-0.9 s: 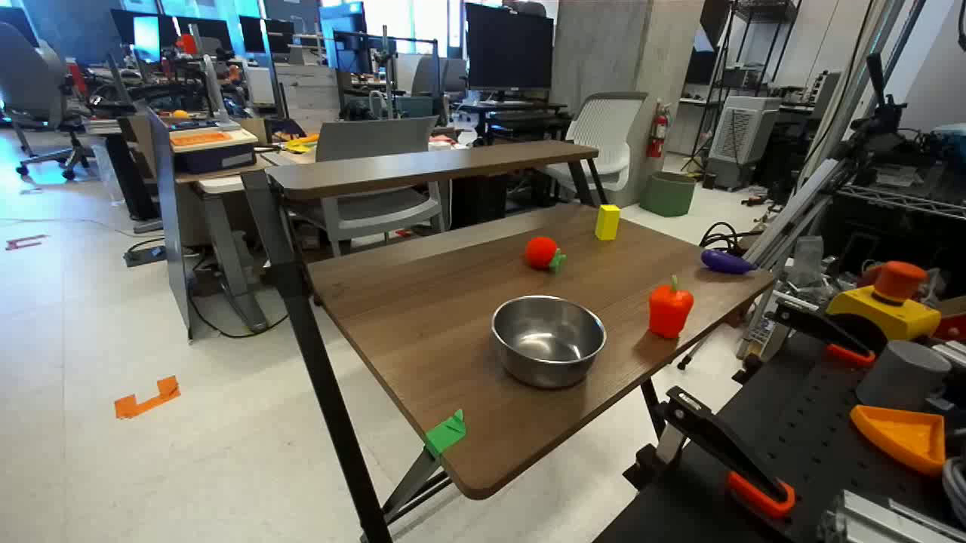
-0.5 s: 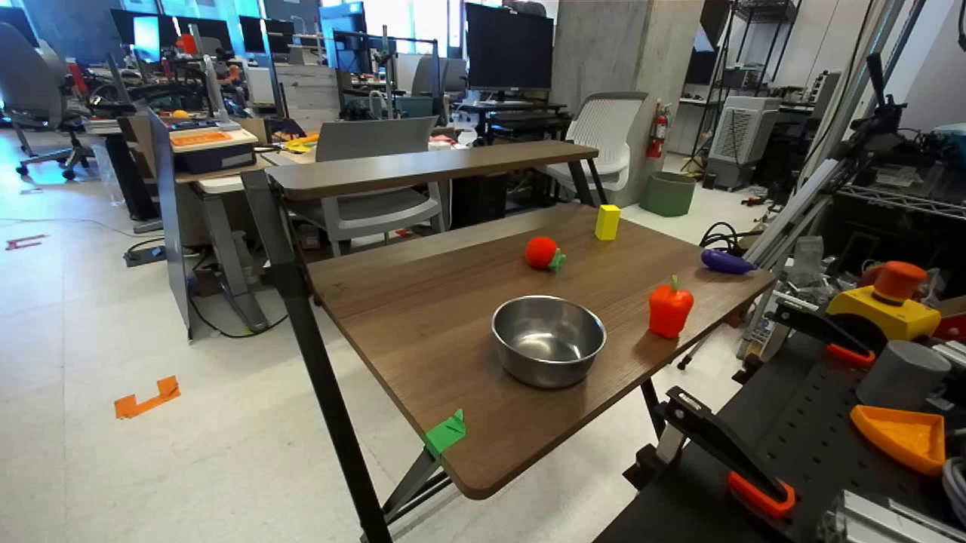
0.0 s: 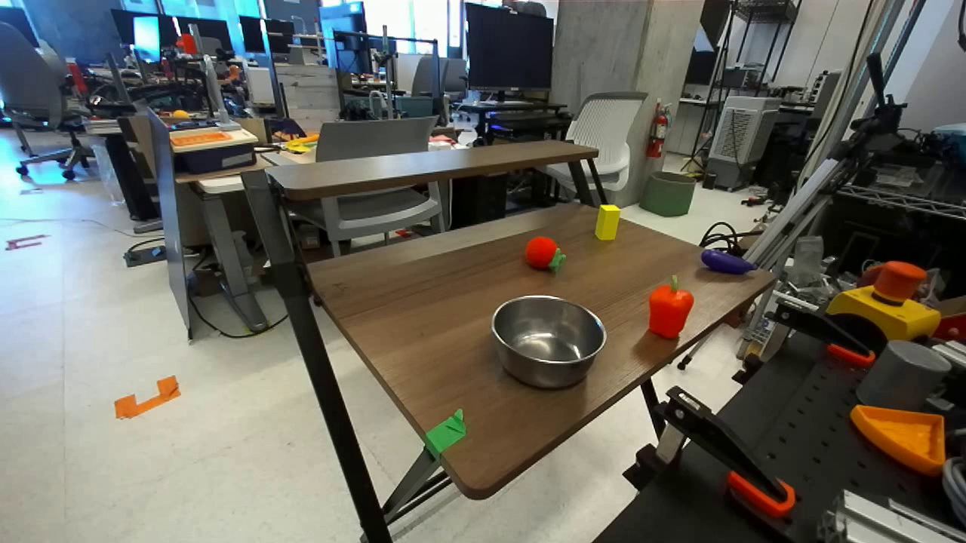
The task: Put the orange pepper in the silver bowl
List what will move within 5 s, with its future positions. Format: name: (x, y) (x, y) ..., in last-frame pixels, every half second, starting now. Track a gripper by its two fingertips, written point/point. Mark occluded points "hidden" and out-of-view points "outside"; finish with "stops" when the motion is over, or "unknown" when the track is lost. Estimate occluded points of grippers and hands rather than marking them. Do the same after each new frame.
orange bell pepper: (670, 309) (670, 309) (670, 309) (670, 309) (670, 309) (670, 309) (656, 300) (638, 290) (578, 265) (530, 255) (530, 303)
gripper: outside (827, 91)/(797, 102) (717, 177)/(685, 195) (668, 247)/(638, 270) (675, 273)/(648, 299) (677, 286)/(650, 312) (672, 299)/(657, 313) (642, 279)/(625, 291) (558, 221)/(537, 226) (533, 249)/(513, 249) (534, 302)/(512, 306)

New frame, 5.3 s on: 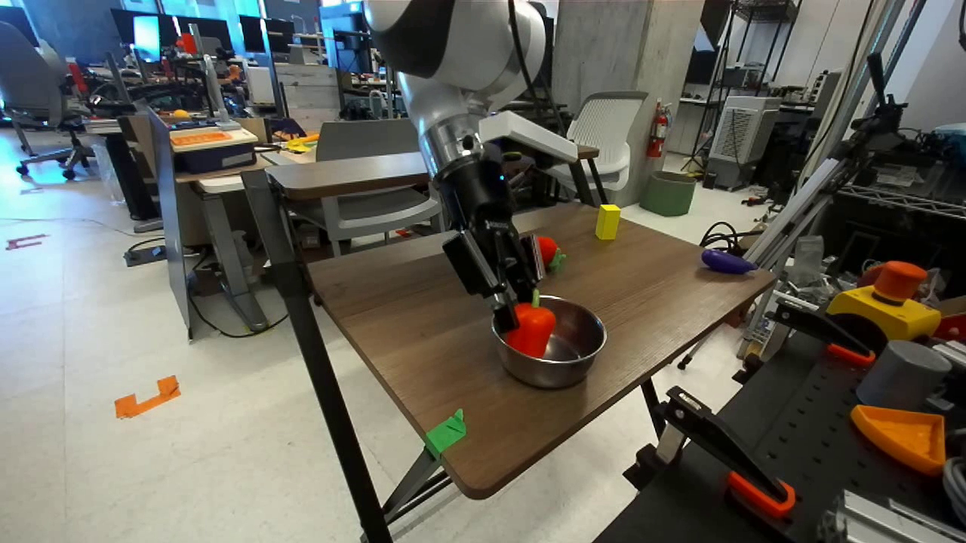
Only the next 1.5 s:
orange bell pepper: (530, 329) (530, 332) (519, 329) (507, 326)
silver bowl: (548, 341) (545, 339) (534, 335) (523, 330)
gripper: (536, 322)/(514, 329) (534, 325)/(513, 337) (539, 312)/(502, 337) (551, 281)/(512, 308)

